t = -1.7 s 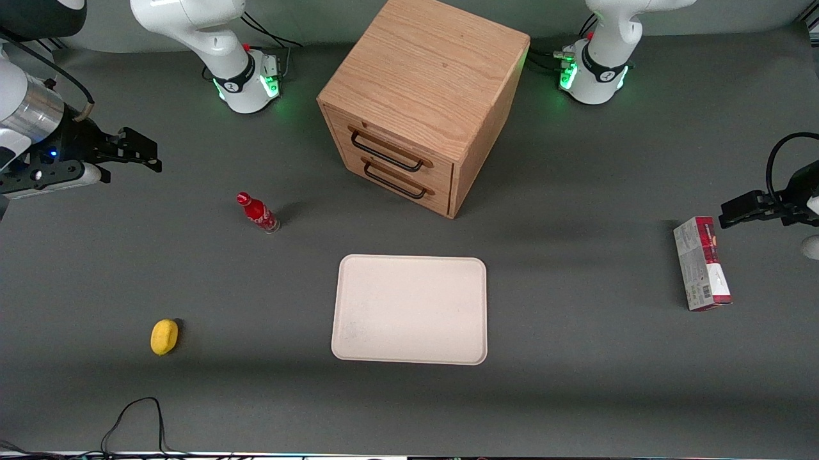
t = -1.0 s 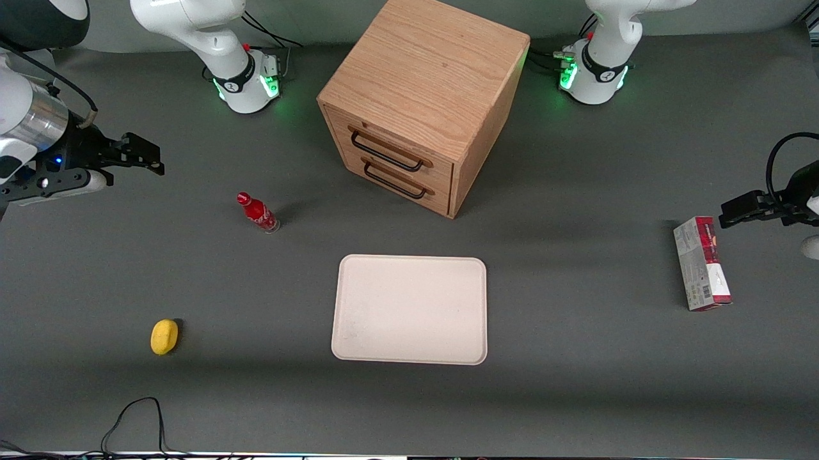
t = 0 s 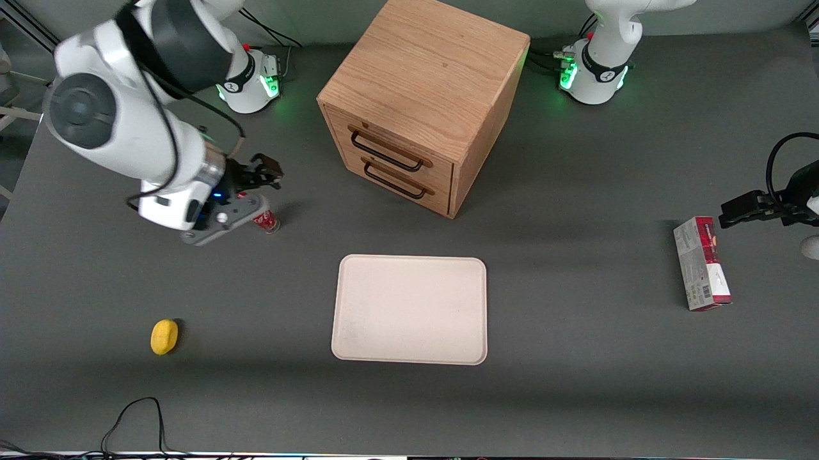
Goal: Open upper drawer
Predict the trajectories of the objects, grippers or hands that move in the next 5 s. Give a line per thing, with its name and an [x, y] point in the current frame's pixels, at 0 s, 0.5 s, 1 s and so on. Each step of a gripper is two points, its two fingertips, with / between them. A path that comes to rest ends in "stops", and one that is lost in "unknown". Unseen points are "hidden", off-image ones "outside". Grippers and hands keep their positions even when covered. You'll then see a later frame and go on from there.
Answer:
wooden upper drawer with black handle: [415, 106] [415, 106] [415, 106] [415, 106] [415, 106] [415, 106] [415, 106] [413, 109] [407, 119] [401, 129] [396, 139]
gripper: [230, 208]/[273, 185] [306, 211]/[337, 179] [337, 198]/[361, 162] [360, 180]/[378, 142] [363, 183]/[381, 146] [371, 185]/[388, 148] [371, 190]/[388, 155] [370, 198]/[387, 164] [363, 212]/[380, 177] [356, 223]/[373, 188] [351, 236]/[368, 200]

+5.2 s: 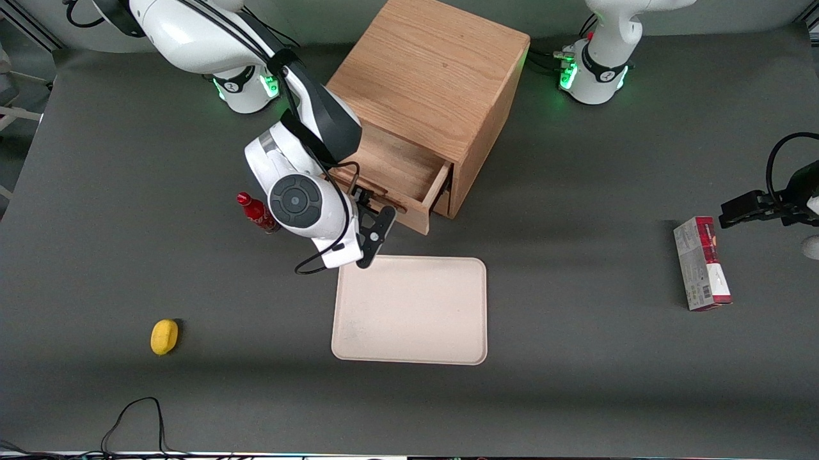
wooden upper drawer with black handle: [393, 143] [388, 153] [384, 161] [382, 165] [379, 168] [373, 177] [368, 187] [365, 192] stops
gripper: [348, 242]/[366, 207] [339, 253]/[359, 217] [332, 260]/[352, 225] [324, 258]/[344, 223] [318, 260]/[339, 226] [312, 272]/[333, 238] [304, 284]/[326, 250] [297, 290]/[320, 257] [297, 296]/[320, 262] [290, 306]/[314, 273] [264, 318]/[292, 283]

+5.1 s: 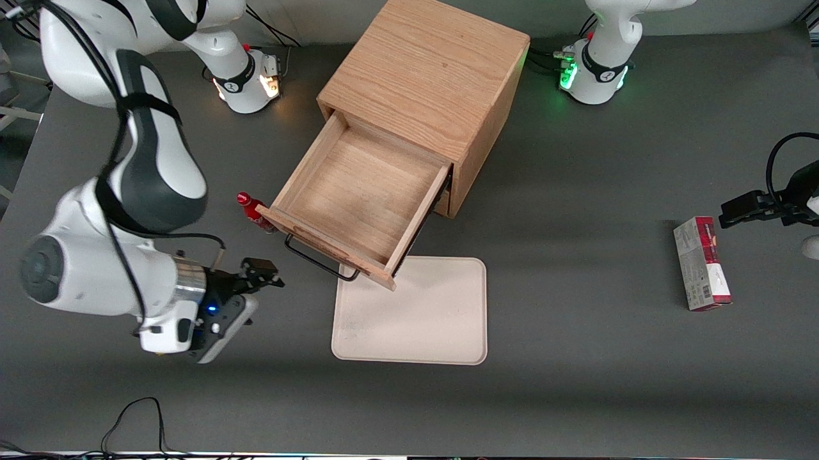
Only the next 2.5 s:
gripper: [250, 317]/[280, 283] [189, 260]/[227, 232] [171, 207]/[214, 193] [150, 199]/[194, 187] [131, 189]/[176, 179] [108, 184]/[155, 174]

